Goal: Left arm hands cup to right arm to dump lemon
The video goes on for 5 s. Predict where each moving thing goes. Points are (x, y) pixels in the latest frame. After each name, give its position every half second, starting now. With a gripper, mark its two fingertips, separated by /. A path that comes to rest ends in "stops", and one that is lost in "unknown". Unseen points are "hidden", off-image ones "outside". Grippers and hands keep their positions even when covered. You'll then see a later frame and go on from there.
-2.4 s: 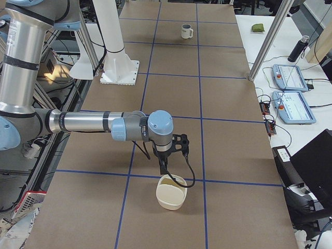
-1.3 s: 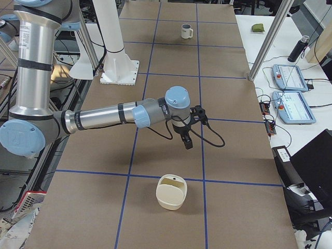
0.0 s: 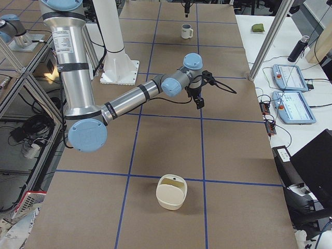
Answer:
white mug: (187, 32) (187, 32) (187, 32) (190, 30) (192, 29) (195, 28) (200, 34) (205, 40) (205, 44) (200, 46) (195, 48)
robot's left gripper: (188, 14)/(186, 18) (187, 20)/(186, 24) (187, 23)/(186, 27) (186, 26)/(186, 27) (186, 25)/(186, 25) (191, 23)/(191, 23) (203, 24)/(203, 24) (207, 32)/(208, 32) (200, 40)/(200, 40) (193, 42)/(194, 42) (190, 42)/(190, 42)
robot's right gripper: (190, 98)/(199, 109) (190, 96)/(198, 106) (190, 95)/(198, 106) (190, 95)/(198, 106) (192, 92)/(201, 102) (196, 86)/(206, 94) (197, 67)/(208, 73) (194, 55)/(204, 58) (189, 50)/(198, 53) stops

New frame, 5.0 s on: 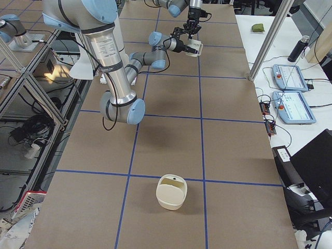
white mug: (195, 48) (193, 49) (192, 49) (193, 52) (196, 56) (205, 65) (212, 77) (201, 96) (190, 116) (183, 130) (180, 140)
robot's left gripper: (190, 42)/(190, 42) (188, 42)/(188, 42) (186, 41)/(189, 42) (192, 28)/(201, 29) (200, 24)/(205, 25) (200, 24)/(200, 27) (202, 11)/(198, 15) (201, 8)/(197, 13) stops
robot's right gripper: (188, 50)/(197, 52) (188, 50)/(197, 52) (189, 51)/(196, 54) (189, 53)/(197, 55) (192, 57)/(199, 61) (202, 64)/(209, 70) (208, 75)/(215, 83) (202, 96)/(207, 106) (186, 114)/(190, 128) (175, 135)/(176, 151) (173, 141)/(172, 157)

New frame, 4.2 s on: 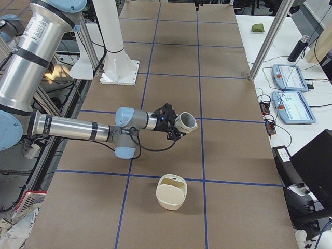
white mug: (186, 123) (182, 134) (178, 144) (175, 153) (175, 153) (174, 156) (173, 159) (173, 160) (175, 159) (177, 158) (179, 153)
robot's right gripper: (182, 121)/(185, 136) (172, 138)/(173, 155) (175, 141)/(173, 156) (178, 141)/(174, 153) (181, 146)/(176, 152) (182, 152)/(178, 152) (179, 158)/(176, 153) (179, 159)/(176, 153) (181, 159)/(178, 151) (183, 160)/(179, 150) (185, 152)/(181, 148)

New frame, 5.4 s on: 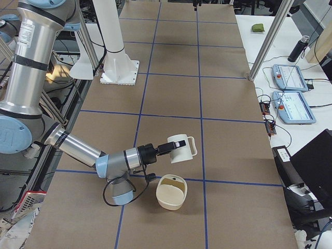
white mug: (181, 148) (176, 142) (173, 136) (175, 127) hidden hidden (209, 74) (209, 70) (209, 63) (204, 59) (203, 57)
robot's left gripper: (199, 8)/(195, 12) (198, 8)/(194, 12) (197, 8)/(193, 12) (197, 8)/(193, 13) (197, 8)/(193, 13) (197, 9)/(194, 13) (198, 13)/(196, 17) (199, 18)/(202, 21) (201, 25)/(206, 27) (201, 34)/(208, 37) (200, 39)/(207, 42)
robot's right gripper: (184, 137)/(181, 144) (176, 128)/(175, 141) (168, 128)/(171, 144) (168, 122)/(172, 137) (182, 104)/(187, 119) (198, 85)/(202, 98) (201, 76)/(206, 87) (204, 70)/(210, 77) (206, 64)/(211, 69) (201, 60)/(207, 65) (199, 58)/(204, 63)

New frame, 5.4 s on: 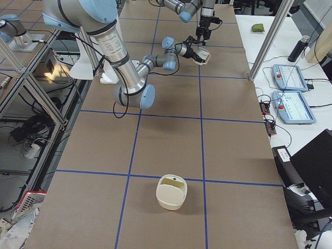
robot's left gripper: (198, 44)/(203, 46) (197, 48)/(200, 49) (197, 48)/(200, 50) (197, 49)/(200, 50) (197, 50)/(199, 51) (197, 51)/(199, 52) (196, 52)/(198, 53) stops
robot's right gripper: (199, 57)/(204, 62) (199, 57)/(204, 61) (198, 57)/(203, 61) (197, 57)/(202, 62) (197, 58)/(202, 62) (196, 59)/(202, 62) (196, 59)/(202, 62) (196, 59)/(202, 62) (195, 59)/(201, 63) (192, 57)/(198, 62) (185, 54)/(191, 59)

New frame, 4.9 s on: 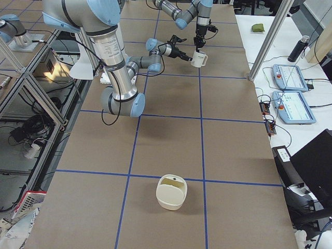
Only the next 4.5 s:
white mug: (199, 59) (201, 57) (202, 54) hidden (195, 39) (191, 37) (184, 34) stops
robot's left gripper: (197, 54)/(197, 54) (197, 54)/(197, 54) (198, 52)/(198, 52) (199, 45)/(199, 46) (195, 36)/(195, 36) (189, 30)/(189, 30) (185, 29)/(185, 29) (185, 29)/(185, 30) (188, 22)/(187, 26) (191, 8)/(189, 13)
robot's right gripper: (186, 55)/(192, 60) (185, 52)/(191, 57) (194, 57)/(201, 63) (202, 70)/(209, 77) (204, 85)/(210, 95) (205, 106)/(213, 117) (204, 118)/(213, 130) (203, 122)/(211, 135) (198, 130)/(205, 145) (184, 150)/(190, 166)

